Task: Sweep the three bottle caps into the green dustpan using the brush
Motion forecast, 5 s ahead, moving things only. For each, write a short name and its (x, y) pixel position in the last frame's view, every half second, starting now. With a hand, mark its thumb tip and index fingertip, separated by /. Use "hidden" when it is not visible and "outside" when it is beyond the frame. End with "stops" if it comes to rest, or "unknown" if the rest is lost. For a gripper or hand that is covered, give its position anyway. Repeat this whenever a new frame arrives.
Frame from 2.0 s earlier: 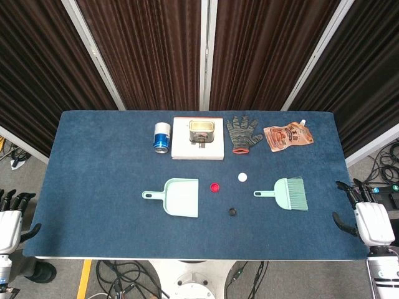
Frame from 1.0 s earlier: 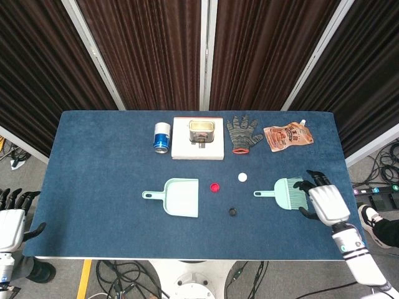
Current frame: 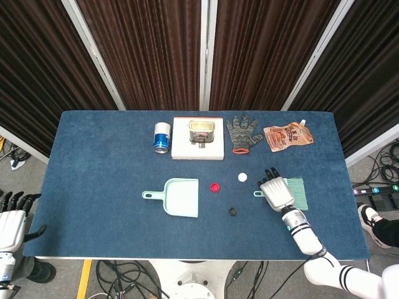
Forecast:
green hand brush: (287, 194) (287, 194) (286, 194) (291, 177) (294, 172) (295, 175) (295, 177) (295, 178) (292, 180) (267, 179) (241, 182)
left robot hand: (46, 226)/(41, 195) (47, 224)/(42, 194) (49, 221)/(44, 191) (81, 204)/(83, 179) (113, 198)/(119, 177) (138, 203)/(144, 186) (146, 201)/(151, 186) (149, 201)/(153, 186) (149, 201)/(153, 186) (144, 199)/(150, 184) (147, 198)/(152, 183)
right robot hand: (265, 196)/(258, 183) (265, 197)/(258, 183) (265, 196)/(258, 183) (274, 175)/(270, 162) (280, 168)/(276, 155) (281, 172)/(278, 159) (281, 173)/(279, 160) (282, 173)/(279, 160) (278, 176)/(275, 163) (254, 178)/(249, 165) (228, 183)/(222, 173)

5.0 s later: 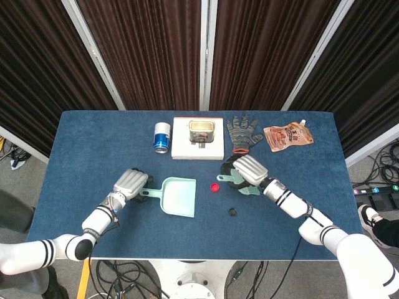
green dustpan: (175, 196) (176, 197) (176, 198) (177, 195) (179, 193) (181, 195) (182, 198) (182, 201) (184, 202) (185, 202) (187, 203)
green hand brush: (241, 182) (223, 197) (228, 204) (236, 207) (215, 198) (196, 195) (198, 195) (222, 206) (224, 213) (202, 204) (190, 198)
red bottle cap: (214, 188) hidden hidden (213, 188) hidden hidden hidden (189, 199) (190, 200) hidden hidden
white bottle cap: hidden hidden hidden (217, 196) hidden hidden hidden (193, 210) (194, 211) hidden hidden
black bottle cap: (233, 212) (232, 212) (230, 214) (230, 215) (230, 215) (229, 216) hidden (229, 215) hidden (200, 219) (198, 218)
left robot hand: (147, 198)/(152, 183) (148, 199)/(153, 184) (149, 199)/(154, 184) (148, 196)/(154, 181) (151, 195)/(157, 180) (153, 196)/(160, 181) (154, 198)/(161, 184) (154, 200)/(162, 185) (156, 201)/(163, 186) (157, 201)/(164, 186) (159, 202)/(166, 186)
right robot hand: (228, 183)/(222, 173) (213, 201)/(205, 190) (218, 208)/(211, 196) (224, 211)/(219, 198) (205, 201)/(199, 189) (186, 198)/(181, 186) (190, 198)/(184, 186) (214, 209)/(209, 197) (214, 216)/(210, 204) (191, 207)/(186, 195) (179, 201)/(175, 189)

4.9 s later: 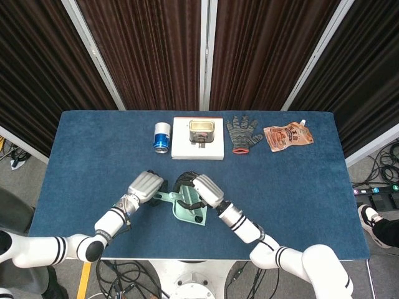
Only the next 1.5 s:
green hand brush: (190, 199) (191, 196) (237, 186) (251, 189)
left robot hand: (159, 202)/(166, 186) (159, 201)/(166, 185) (160, 196)/(171, 178) (134, 183)/(141, 160)
right robot hand: (178, 201)/(175, 190) (181, 199)/(177, 188) (226, 188)/(221, 177) (241, 197)/(230, 183)

